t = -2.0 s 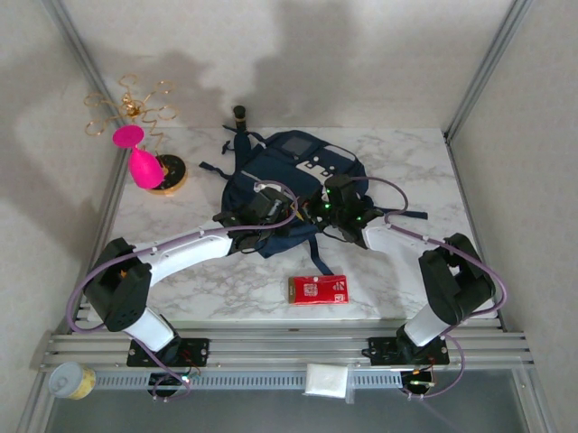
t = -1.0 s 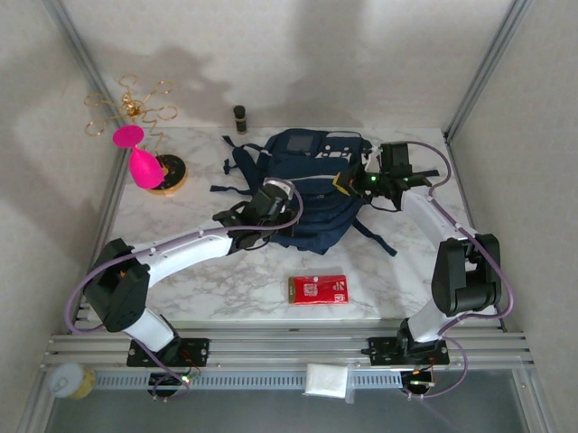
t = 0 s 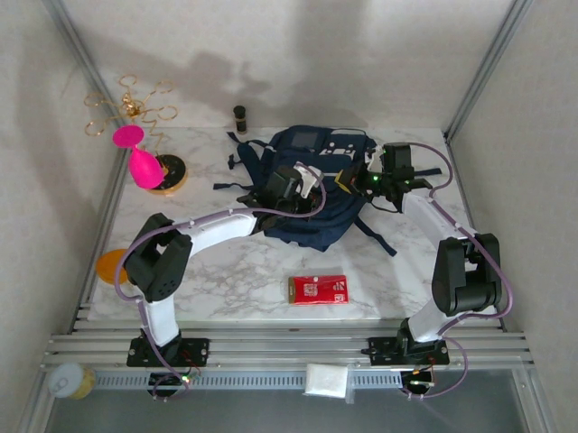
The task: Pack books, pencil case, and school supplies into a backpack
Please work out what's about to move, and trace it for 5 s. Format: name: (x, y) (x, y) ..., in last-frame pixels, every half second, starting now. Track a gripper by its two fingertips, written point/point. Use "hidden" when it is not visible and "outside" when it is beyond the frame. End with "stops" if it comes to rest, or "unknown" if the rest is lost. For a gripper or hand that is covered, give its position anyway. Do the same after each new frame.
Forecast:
navy blue backpack: (315, 184) (315, 184) (314, 187) (315, 191) (316, 192) (309, 191) (287, 190) (277, 192) (289, 192) stops
left gripper: (316, 199)/(315, 205) (314, 202)/(314, 208) (307, 205)/(306, 210) (291, 209)/(290, 214) (295, 211)/(294, 216) (287, 212)/(286, 217) (271, 213)/(271, 218) (270, 216)/(270, 222) (265, 218)/(265, 224) (265, 223)/(266, 233) (284, 266)/(284, 284)
right gripper: (335, 180)/(338, 183) (330, 179)/(333, 182) (326, 183)/(329, 187) (330, 184)/(333, 187) (315, 186)/(318, 190) (293, 185)/(296, 189) (275, 182)/(278, 186) (288, 182)/(291, 185) (314, 178)/(317, 181) (328, 188)/(345, 199) (338, 252)/(361, 266)

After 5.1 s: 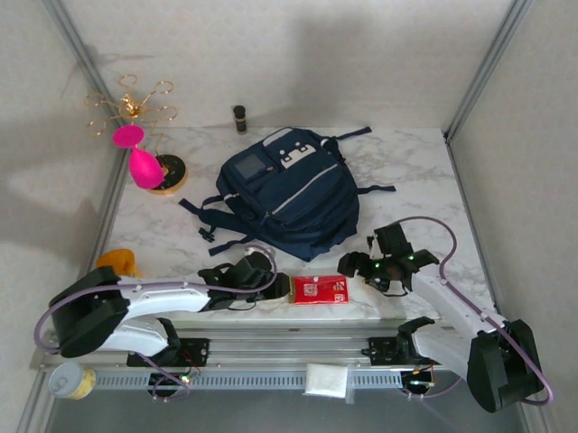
red stationery packet: (318, 290) (320, 290) (322, 286) (322, 280) (344, 246) (357, 230) (355, 222) (341, 212) (320, 193) stops
left gripper: (289, 277)/(288, 297) (295, 281)/(293, 300) (297, 279)/(295, 300) (298, 275)/(298, 297) (308, 233)/(303, 255) (308, 214)/(301, 235) (303, 208)/(298, 222) (301, 208)/(299, 214) stops
right gripper: (340, 268)/(364, 282) (332, 272)/(355, 287) (331, 272)/(350, 285) (338, 270)/(341, 275) (363, 238)/(366, 244) (377, 222)/(379, 228) (376, 215)/(378, 220) (359, 202)/(362, 208) (330, 180)/(335, 187) (344, 189)/(359, 205) (340, 192)/(344, 197)

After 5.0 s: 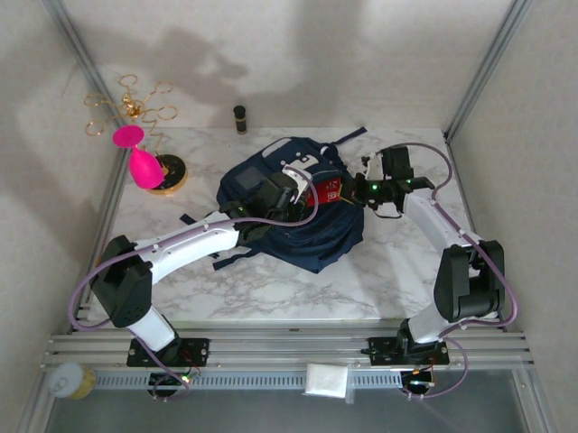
left gripper: (303, 207)/(301, 212) (302, 206)/(300, 211) (300, 204)/(298, 209) (300, 204)/(298, 209) (300, 204)/(298, 209) (316, 210)/(306, 230) (268, 201)/(263, 224) (275, 207)/(264, 232) (268, 203)/(256, 229) (265, 204)/(252, 231) (261, 206)/(247, 233)
right gripper: (340, 192)/(344, 197) (337, 181)/(342, 188) (341, 170)/(348, 180) (331, 178)/(335, 183) (321, 184)/(325, 189) (355, 177)/(359, 184) (294, 226)/(305, 236) (303, 211)/(314, 222) (264, 236)/(273, 256) (259, 236)/(269, 255) (255, 235)/(266, 253)

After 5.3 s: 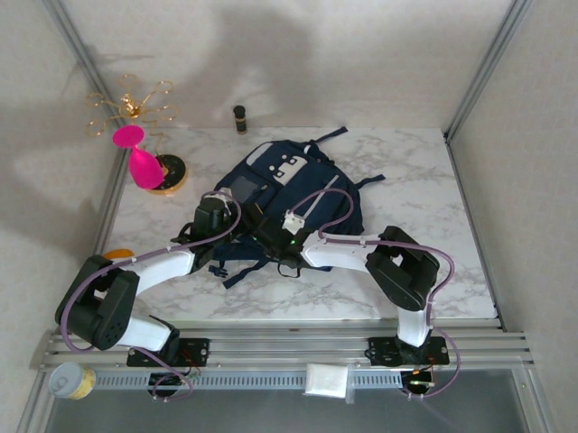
navy blue backpack: (288, 207) (288, 207) (290, 207) (293, 203) (292, 201) (292, 200) (292, 199) (291, 197) (287, 197) (283, 198) (278, 199)
left gripper: (259, 207)/(245, 235) (260, 208)/(245, 235) (268, 207)/(254, 236) (273, 208)/(258, 235) (273, 205)/(256, 231) (278, 203)/(266, 230) (292, 215)/(283, 239) (296, 217)/(285, 242) (287, 216)/(275, 240) (275, 216)/(264, 239) (264, 216)/(252, 237)
right gripper: (252, 235)/(264, 253) (256, 232)/(267, 250) (266, 231)/(273, 250) (272, 233)/(281, 253) (294, 229)/(299, 251) (300, 227)/(304, 248) (304, 228)/(307, 249) (309, 225)/(317, 249) (300, 228)/(310, 249) (286, 232)/(298, 250) (273, 235)/(286, 250)

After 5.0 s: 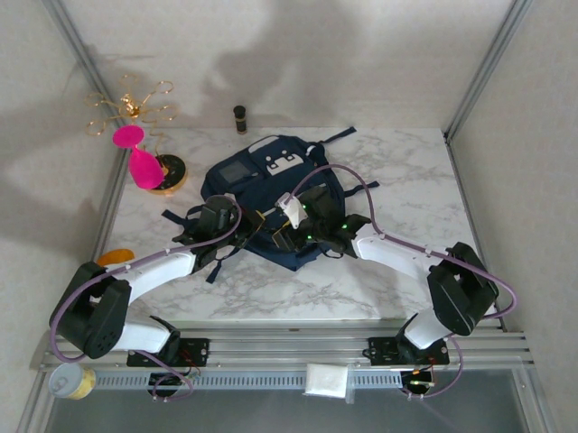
navy blue backpack: (278, 199) (278, 199) (278, 199) (278, 199) (277, 199) (276, 201) (275, 201) (284, 203) (299, 206) stops
left gripper: (264, 216)/(252, 237) (264, 216)/(252, 237) (265, 215)/(253, 235) (266, 214)/(255, 232) (263, 215)/(251, 234) (260, 215)/(248, 233) (259, 214)/(251, 227) (261, 210)/(258, 218) (267, 206)/(257, 224) (277, 212)/(264, 238) (275, 216)/(261, 242)
right gripper: (273, 235)/(286, 250) (273, 235)/(286, 249) (277, 231)/(292, 249) (283, 226)/(299, 250) (310, 216)/(323, 242) (302, 220)/(315, 238) (305, 218)/(317, 238) (308, 224)/(317, 249) (296, 236)/(302, 260) (289, 237)/(294, 261) (298, 237)/(303, 261)

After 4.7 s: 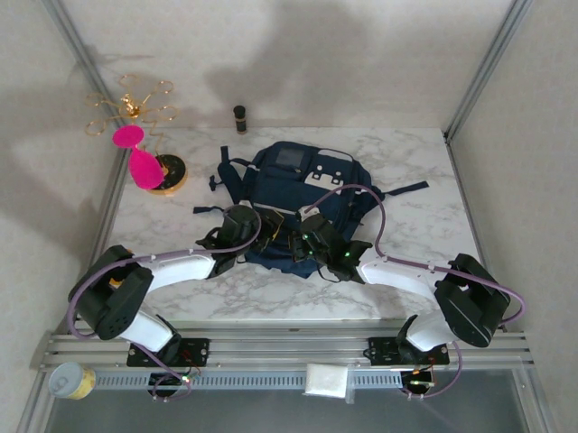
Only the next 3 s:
left gripper: (283, 216)/(270, 243) (271, 216)/(256, 241) (269, 210)/(252, 231) (269, 203)/(251, 222) (248, 205)/(239, 217) (195, 221)/(211, 217) (142, 237)/(182, 217)
right gripper: (289, 237)/(294, 261) (305, 237)/(309, 261) (318, 227)/(322, 251) (322, 220)/(327, 244) (333, 216)/(346, 237) (359, 213)/(388, 228) (385, 211)/(431, 220)

